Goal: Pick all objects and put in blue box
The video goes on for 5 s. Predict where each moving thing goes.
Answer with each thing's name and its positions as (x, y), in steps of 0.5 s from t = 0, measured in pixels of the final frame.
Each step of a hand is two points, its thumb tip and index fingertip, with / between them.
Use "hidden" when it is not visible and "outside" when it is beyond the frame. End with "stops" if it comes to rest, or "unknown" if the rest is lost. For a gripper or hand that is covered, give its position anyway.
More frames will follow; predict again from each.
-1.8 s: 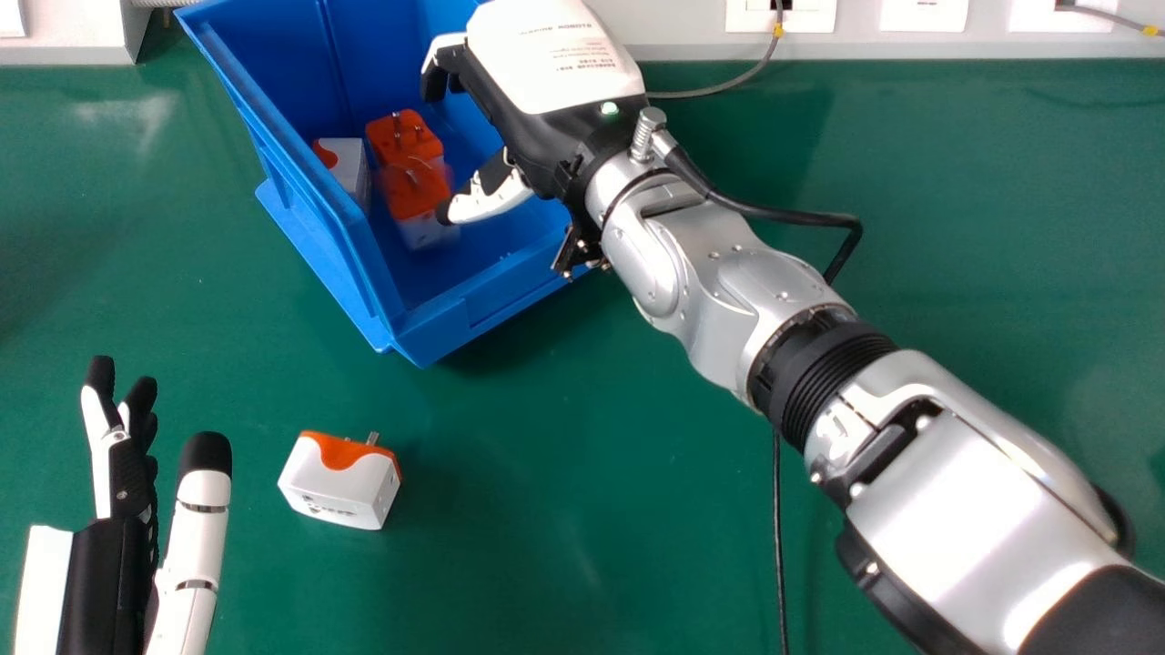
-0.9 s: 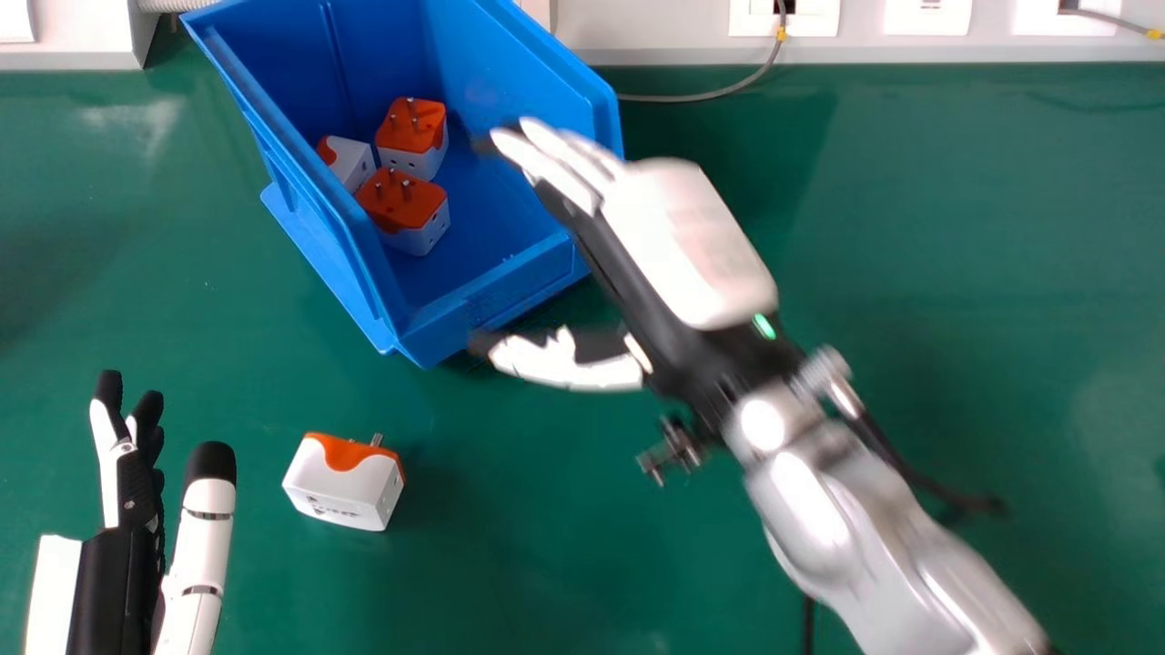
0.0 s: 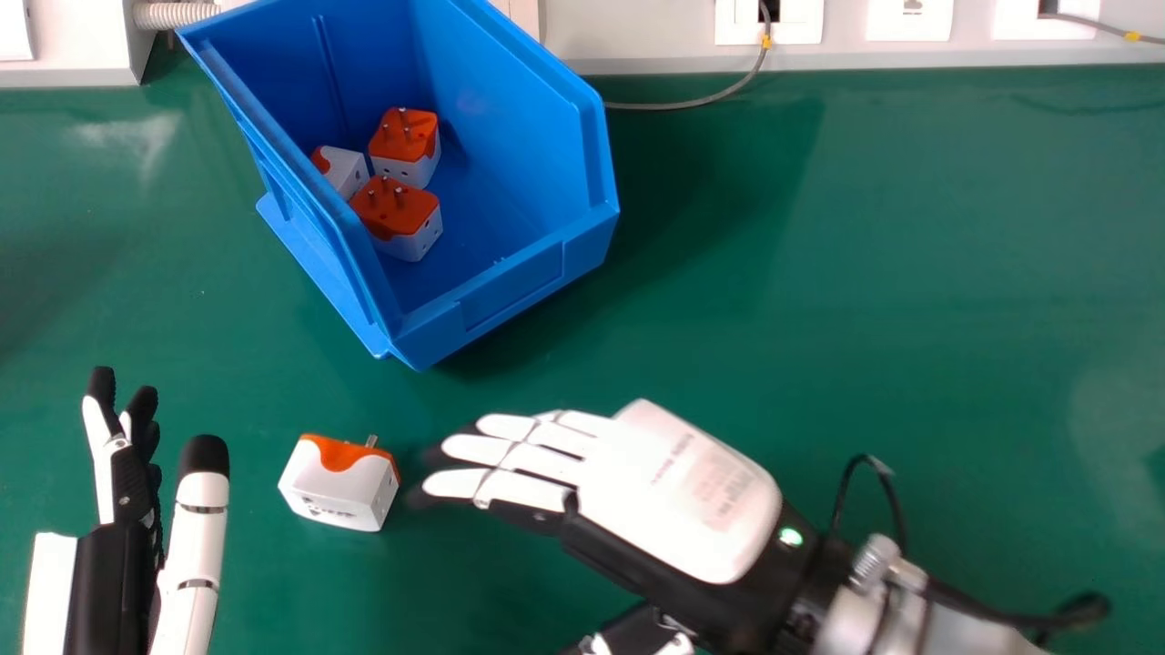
orange and white plug adapter: (340, 480) hidden hidden (340, 480) (340, 480) (340, 480) (340, 480) (340, 480) (340, 479) (389, 475) (449, 471)
left robot hand: (206, 446)/(102, 375) (180, 455)/(75, 389) (164, 453)/(55, 395) (154, 460)/(45, 404) (160, 467)/(44, 406) (168, 470)/(50, 407) (175, 472)/(57, 409) (198, 476)/(82, 408) (213, 480)/(99, 409) stops
right robot hand: (519, 653)/(411, 497) (437, 653)/(262, 528) (391, 653)/(177, 535) (397, 586)/(195, 486) (422, 553)/(230, 457) (431, 550)/(238, 459) (436, 551)/(240, 466) (431, 550)/(248, 470) (425, 548)/(270, 481) (432, 552)/(311, 489) (442, 557)/(357, 496)

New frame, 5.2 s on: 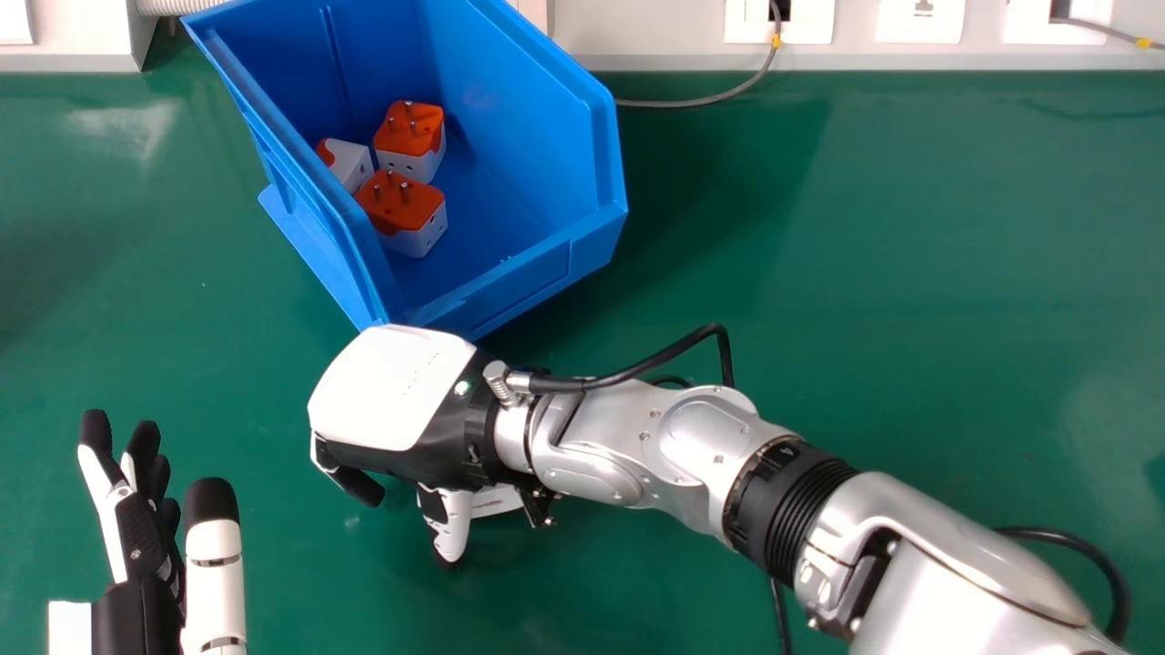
orange and white plug adapter: (473, 469) (544, 404) (614, 339) (655, 312) stops
left robot hand: (211, 488)/(95, 418) (207, 478)/(89, 407) (202, 469)/(84, 396) (197, 463)/(79, 389) (195, 457)/(76, 385) (193, 451)/(75, 381) (235, 429)/(127, 358) (252, 419)/(147, 348) (260, 413)/(157, 342) stops
right robot hand: (446, 559)/(375, 499) (433, 555)/(370, 491) (420, 551)/(366, 483) (426, 547)/(380, 475) (437, 543)/(398, 468) (440, 534)/(416, 452) (513, 504)/(520, 414) (565, 427)/(620, 283) (608, 340)/(714, 129) (617, 360)/(748, 169) (613, 366)/(743, 189)

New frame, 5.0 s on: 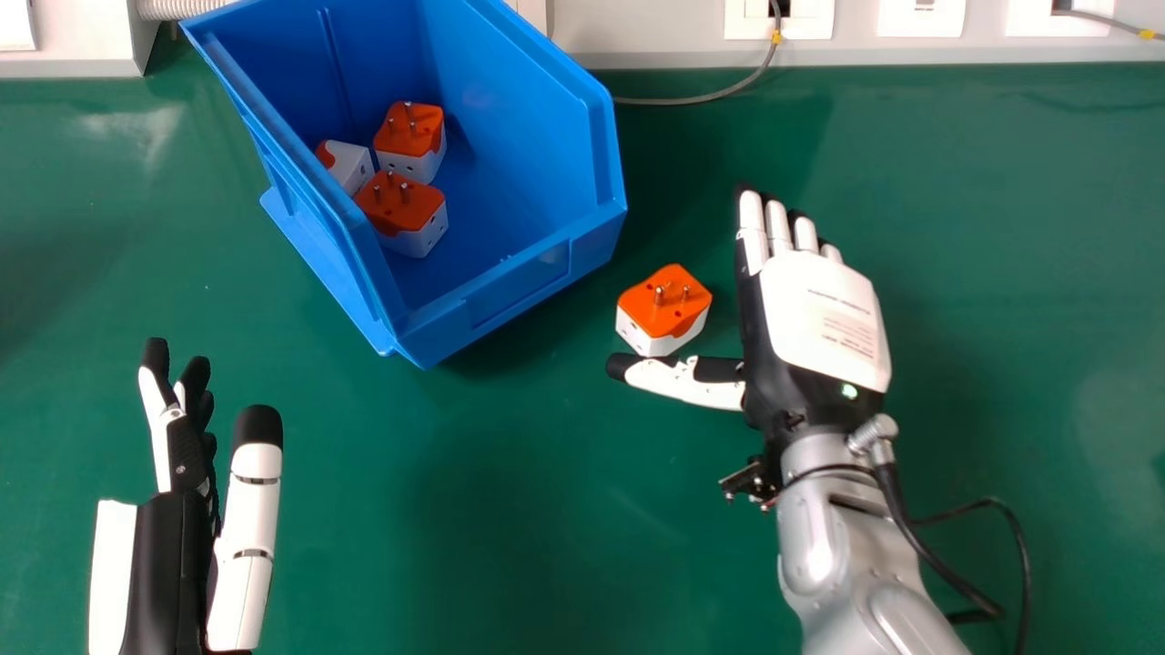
right robot hand: (613, 366)/(743, 189) (604, 375)/(717, 208) (595, 384)/(691, 227) (598, 381)/(678, 240) (604, 375)/(668, 250) (615, 373)/(664, 262) (629, 374)/(663, 273) (640, 374)/(662, 282) (639, 368)/(662, 277) (645, 355)/(674, 261) (644, 360)/(680, 257)

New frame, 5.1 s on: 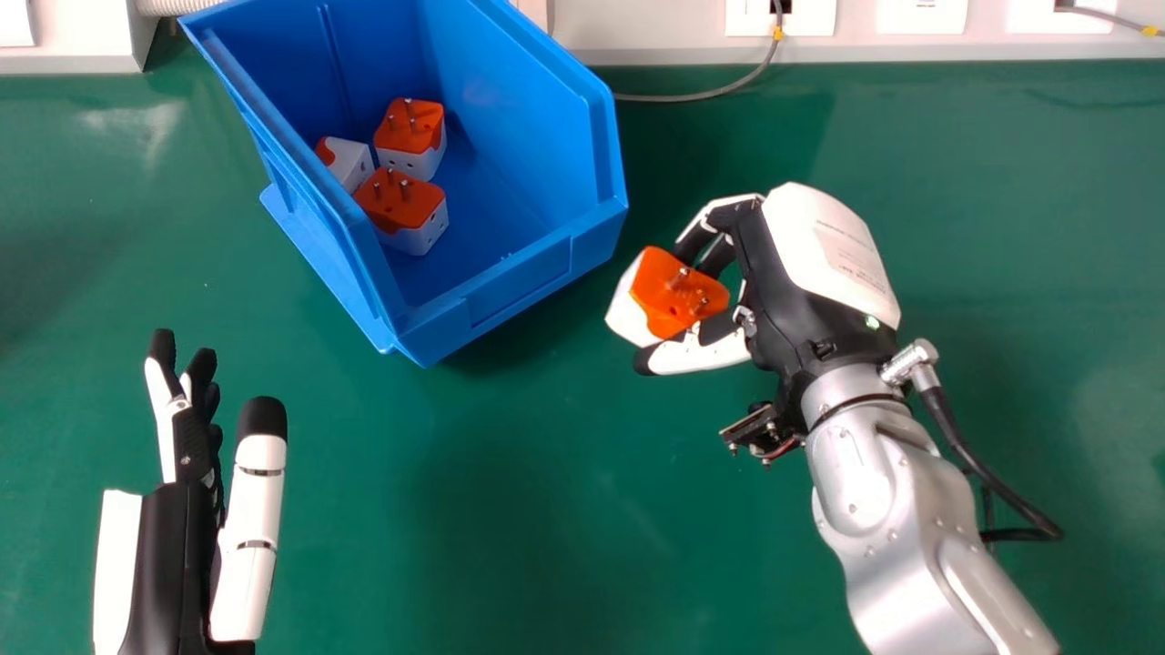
orange and white plug adapter: (666, 298) (616, 244) (498, 164) (416, 111) (442, 89) (429, 113) (433, 179) (439, 217) stops
orange and white plug adapter: (401, 213) (401, 213) (401, 213) (401, 213) (401, 213) (401, 213) (405, 196) stops
left robot hand: (262, 406)/(162, 337) (271, 401)/(171, 335) (276, 399)/(174, 335) (287, 409)/(186, 344) (293, 428)/(195, 366) (297, 426)/(200, 364) (308, 414)/(203, 349) (321, 401)/(209, 334) (303, 393)/(192, 328) (272, 367)/(164, 302) (242, 342)/(142, 277)
right robot hand: (643, 362)/(679, 257) (596, 312)/(626, 193) (486, 235)/(505, 112) (415, 178)/(422, 60) (442, 156)/(453, 40) (431, 177)/(439, 65) (366, 136)/(408, 30) (328, 94)/(399, 0) (348, 75)/(443, 0) (491, 114)/(604, 0) (721, 253)/(815, 87)

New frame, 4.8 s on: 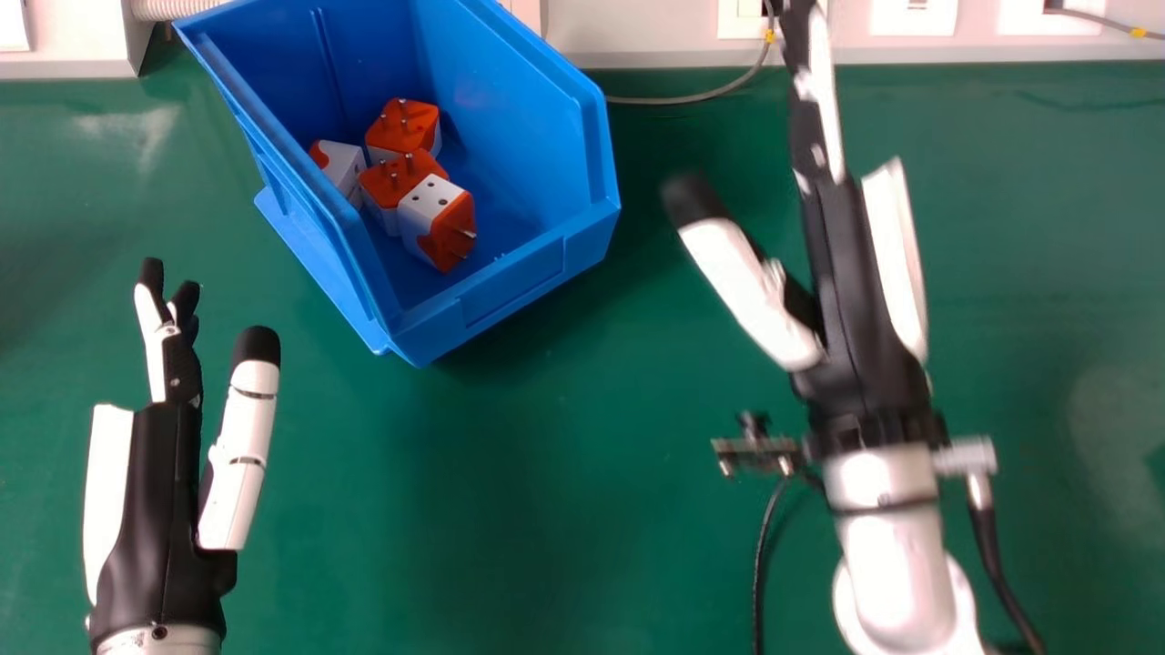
left robot hand: (259, 337)/(153, 266) (217, 351)/(126, 295) (224, 355)/(135, 302) (231, 366)/(147, 318) (237, 368)/(161, 317) (242, 369)/(175, 317) (266, 368)/(181, 314) (270, 369)/(178, 313) (298, 338)/(198, 278) (308, 319)/(210, 264) (304, 314)/(207, 263)
right robot hand: (679, 189)/(786, 0) (785, 348)/(857, 217) (834, 333)/(872, 224) (848, 329)/(867, 251) (840, 327)/(862, 249) (832, 324)/(857, 247) (856, 315)/(882, 237) (880, 281)/(895, 214) (881, 248)/(903, 195) (867, 237)/(895, 188) (869, 240)/(898, 193)

